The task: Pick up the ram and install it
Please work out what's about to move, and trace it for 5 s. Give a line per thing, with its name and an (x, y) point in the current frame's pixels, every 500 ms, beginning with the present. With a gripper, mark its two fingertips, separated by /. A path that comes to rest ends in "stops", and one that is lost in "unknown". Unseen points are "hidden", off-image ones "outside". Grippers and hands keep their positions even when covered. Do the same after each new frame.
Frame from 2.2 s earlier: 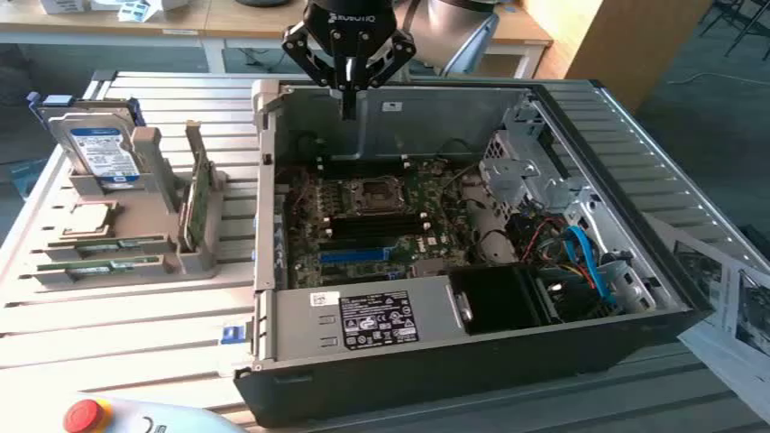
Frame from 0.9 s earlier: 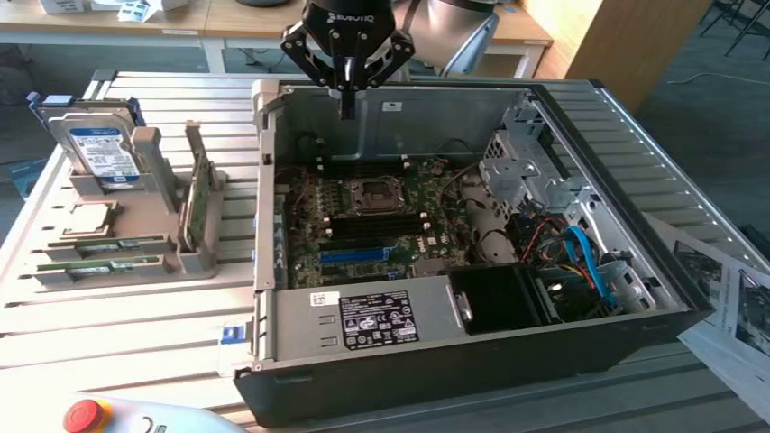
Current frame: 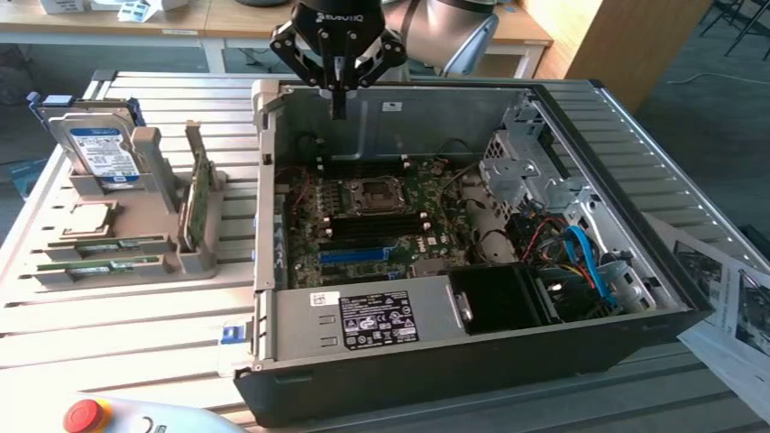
gripper: (336, 116)/(335, 116) (330, 116)/(329, 116) (322, 116)/(321, 116) (315, 115)/(314, 115) (308, 115)/(307, 115) (301, 115)/(300, 115) (293, 115)/(293, 115) (285, 114)/(284, 114) (276, 113)/(276, 113) (267, 113)/(267, 113) (257, 112)/(256, 112)

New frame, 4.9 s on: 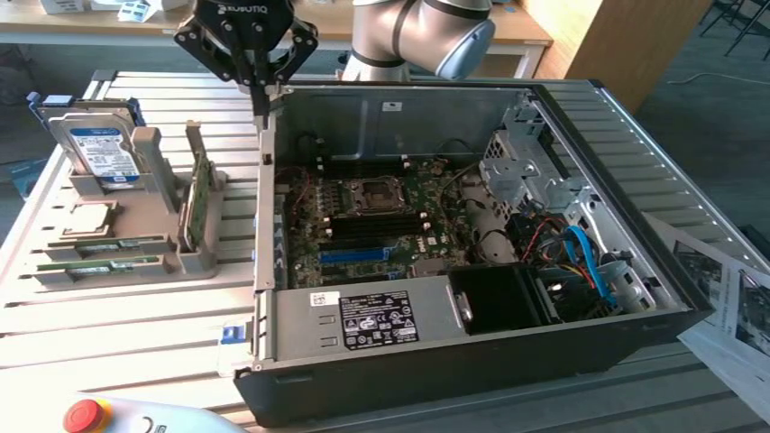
gripper: (259, 112)/(259, 112) (249, 111)/(248, 111) (238, 111)/(237, 111) (226, 110)/(225, 110) (213, 109)/(212, 109) (201, 109)/(200, 109) (188, 109)/(187, 109) (175, 109)/(175, 109) (162, 108)/(162, 108) (150, 108)/(149, 108) (137, 107)/(137, 107)

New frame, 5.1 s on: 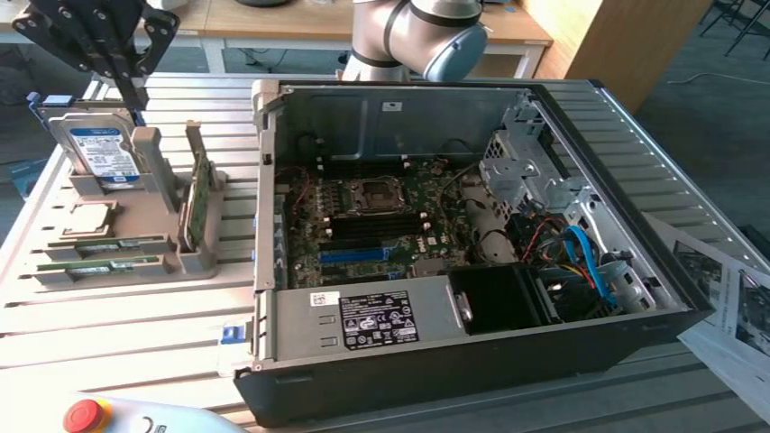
gripper: (135, 107)/(134, 107) (122, 107)/(121, 107) (109, 107)/(109, 107) (97, 106)/(96, 106) (85, 106)/(85, 106) (75, 106)/(75, 106) (74, 106)/(73, 106) (73, 106)/(73, 106) (71, 106)/(70, 106) (68, 106)/(67, 106) (63, 106)/(63, 106)

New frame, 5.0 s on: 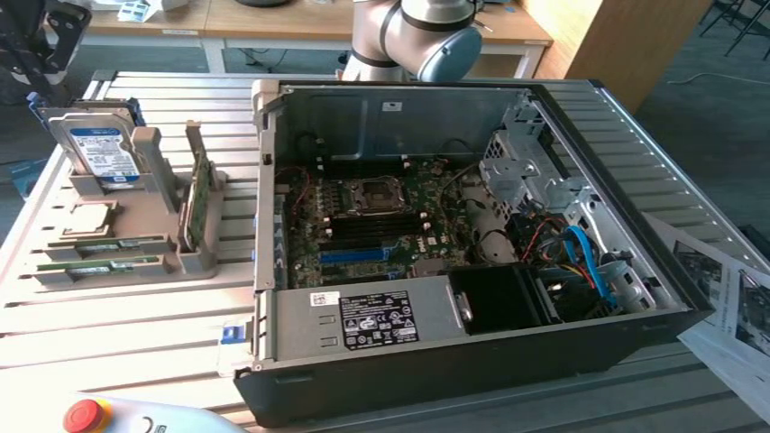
gripper: (63, 106)/(63, 106) (58, 106)/(57, 106) (56, 106)/(55, 106) (55, 107)/(55, 106) (55, 108)/(54, 108) (53, 110)/(53, 110) (52, 112)/(51, 112) stops

